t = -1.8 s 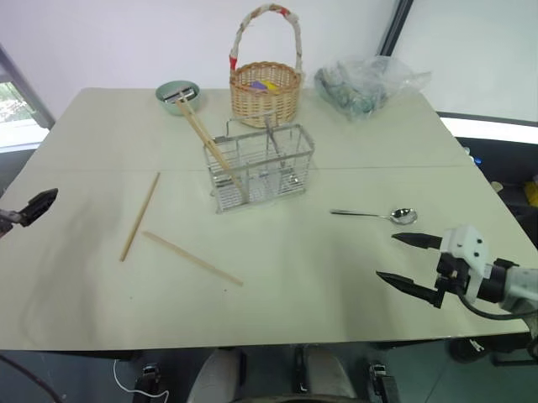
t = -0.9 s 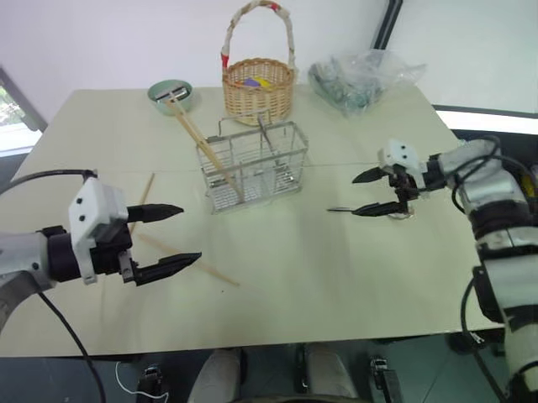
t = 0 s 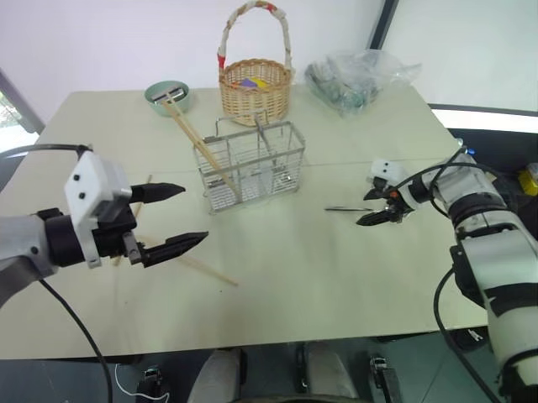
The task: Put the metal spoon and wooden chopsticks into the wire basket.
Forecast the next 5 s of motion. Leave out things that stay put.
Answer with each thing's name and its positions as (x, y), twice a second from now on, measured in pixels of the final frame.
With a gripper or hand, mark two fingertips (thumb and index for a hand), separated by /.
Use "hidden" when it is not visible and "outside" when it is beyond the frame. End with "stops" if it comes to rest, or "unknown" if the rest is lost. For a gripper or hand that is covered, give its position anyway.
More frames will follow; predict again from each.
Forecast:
metal spoon: (377, 215) (377, 210) (377, 204) (343, 116) (292, 91) (279, 122) (266, 153) (268, 154) (274, 154) stops
left gripper: (186, 189)/(208, 233) (187, 180)/(211, 225) (188, 171)/(212, 218) (180, 149)/(206, 194) (170, 136)/(199, 181) (164, 132)/(196, 176) (158, 128)/(192, 172) (97, 129)/(137, 148) (112, 160)/(138, 169) (132, 183)/(154, 190) (134, 191)/(148, 195)
right gripper: (363, 199)/(356, 223) (365, 198)/(360, 214) (368, 199)/(365, 204) (337, 114)/(335, 118) (293, 77)/(286, 82) (289, 90)/(270, 98) (284, 103)/(255, 114) (325, 112)/(314, 153) (330, 167)/(329, 216) (331, 189)/(330, 239) (336, 187)/(332, 236)

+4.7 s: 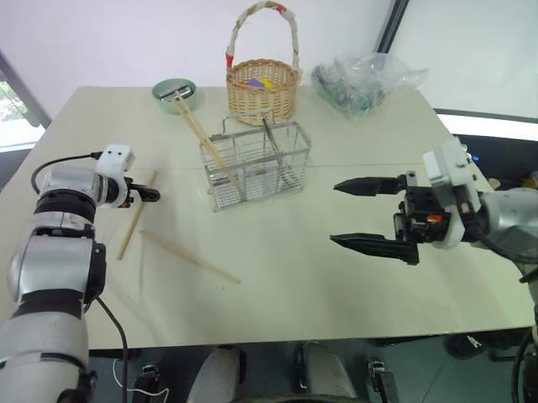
wooden chopstick: (136, 217) (129, 214) (98, 62) (193, 74) (232, 111) (214, 149) stops
wooden chopstick: (190, 257) (190, 257) (190, 257) (190, 257) (190, 257) (190, 257) (190, 257) (190, 257) (190, 257) (191, 256) (212, 215)
left gripper: (134, 188)/(160, 196) (134, 193)/(140, 195) (70, 2)/(75, 7) (180, 20)/(186, 19) (221, 71)/(232, 72) (194, 73)/(224, 85) (199, 124)/(204, 174) (221, 228)/(203, 267) (223, 251)/(201, 283) (216, 261)/(210, 272) (241, 212)/(238, 218)
right gripper: (333, 188)/(330, 237) (338, 186)/(333, 235) (340, 188)/(334, 235) (337, 186)/(330, 230) (345, 175)/(333, 218) (344, 175)/(333, 217) (342, 182)/(331, 222) (345, 191)/(331, 231) (352, 193)/(334, 230) (353, 187)/(335, 225) (348, 195)/(334, 235)
human hand: outside outside outside (535, 175)/(531, 169) outside (517, 157)/(512, 162) (530, 160)/(525, 162) (523, 167)/(515, 172) outside outside outside

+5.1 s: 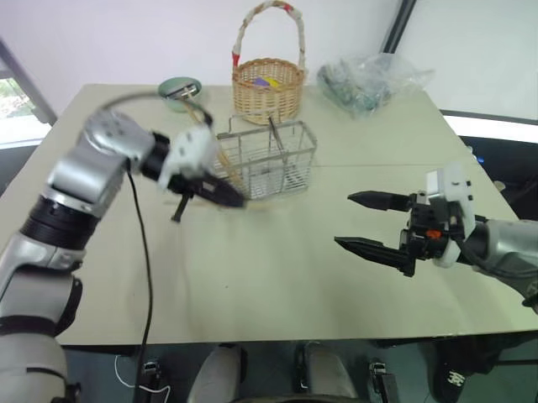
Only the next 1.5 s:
wooden chopstick: (217, 205) (236, 160) (237, 150) (238, 141)
left gripper: (247, 200)/(245, 206) (248, 127)/(256, 134) (237, 90)/(256, 99) (217, 48)/(245, 60)
right gripper: (347, 197)/(334, 238) (348, 194)/(335, 234) (349, 191)/(334, 230) (349, 188)/(334, 227)

